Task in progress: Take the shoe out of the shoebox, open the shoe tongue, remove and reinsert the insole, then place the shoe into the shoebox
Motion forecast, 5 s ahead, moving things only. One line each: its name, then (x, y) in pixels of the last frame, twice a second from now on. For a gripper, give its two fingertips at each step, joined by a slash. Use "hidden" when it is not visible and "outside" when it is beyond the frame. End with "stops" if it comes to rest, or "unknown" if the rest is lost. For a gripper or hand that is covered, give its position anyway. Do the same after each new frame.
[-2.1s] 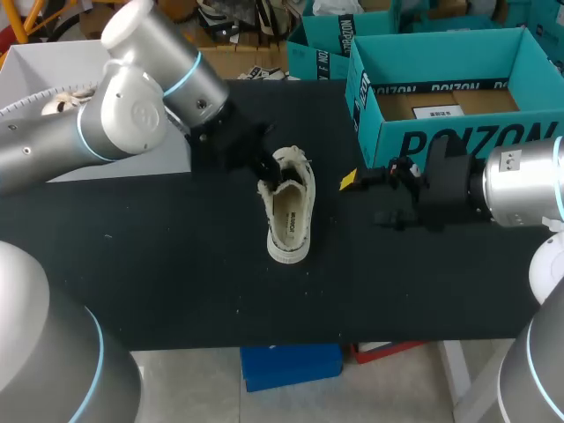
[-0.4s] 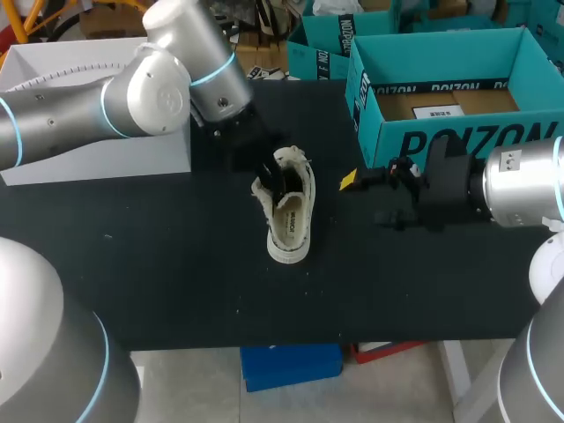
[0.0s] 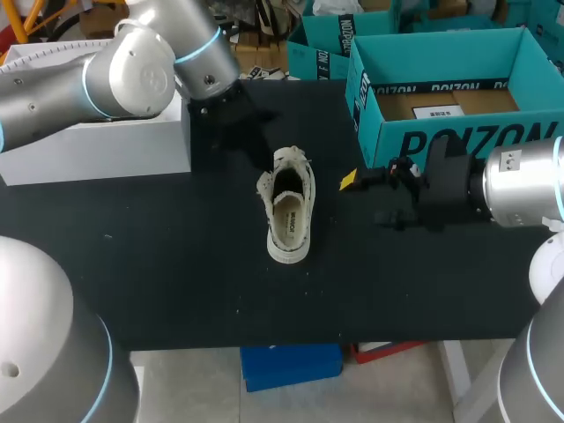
robot's left gripper: (272, 170)/(272, 170) (266, 167)/(245, 178) (255, 147)/(220, 176) (215, 141)/(187, 178) (196, 136)/(171, 177) stops
robot's right gripper: (343, 187)/(369, 217) (343, 187)/(369, 217) (343, 187)/(369, 217) (343, 187)/(369, 217) (343, 187)/(369, 217) (343, 186)/(369, 215) (346, 150)/(380, 171) (337, 139)/(377, 151) (328, 138)/(374, 143) (312, 145)/(356, 147) (299, 162)/(343, 162)

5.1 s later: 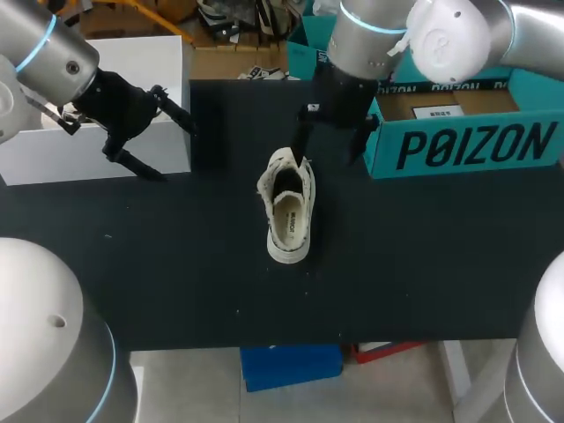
robot's right gripper: (298, 166)/(341, 165) (294, 175)/(336, 174) (308, 181)/(323, 181) (306, 184)/(321, 184) (308, 174)/(322, 173) (300, 180)/(314, 180) (300, 190)/(312, 190) (303, 194)/(314, 193) (303, 200)/(314, 199) (302, 205)/(315, 204) (307, 205)/(308, 205)

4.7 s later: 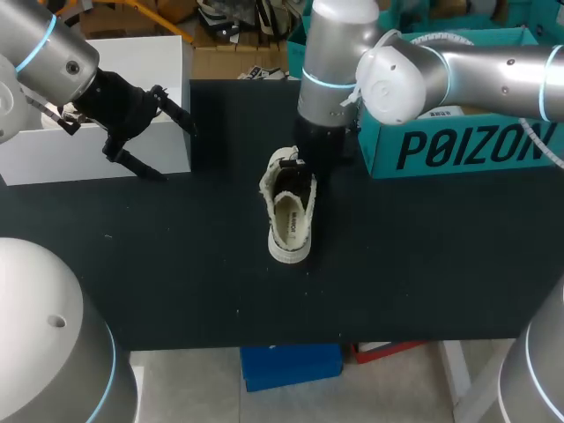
black and white canvas shoe: (289, 204) (290, 205) (290, 205) (290, 208) (290, 188) (310, 173) (344, 135) (366, 108) (378, 99) (390, 91) (413, 83)
robot's right gripper: (306, 205)/(311, 204) (307, 205)/(308, 205) (307, 205)/(308, 205) (303, 199)/(304, 199) (303, 175)/(304, 175) (323, 158)/(323, 158) (351, 114)/(351, 113) (394, 72)/(394, 72) (400, 75)/(400, 74) (401, 75)/(400, 74) (444, 58)/(444, 57)

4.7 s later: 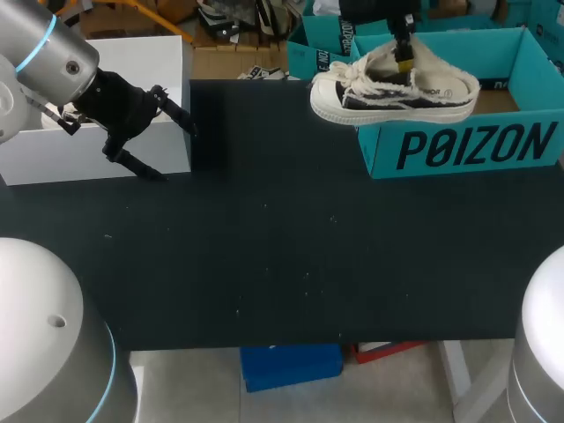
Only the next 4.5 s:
black and white canvas shoe: (395, 87) (425, 80) (456, 73) (472, 74) (468, 86) (463, 99) (459, 110) (457, 120) (457, 125) (457, 125)
robot's right gripper: (409, 72)/(409, 72) (462, 49)/(462, 49) (479, 48)/(479, 48) (478, 61)/(478, 60) (473, 75)/(473, 75) (467, 90)/(467, 90) (460, 106)/(460, 105) (457, 114)/(457, 114) (459, 115)/(450, 104) (469, 84)/(463, 67)

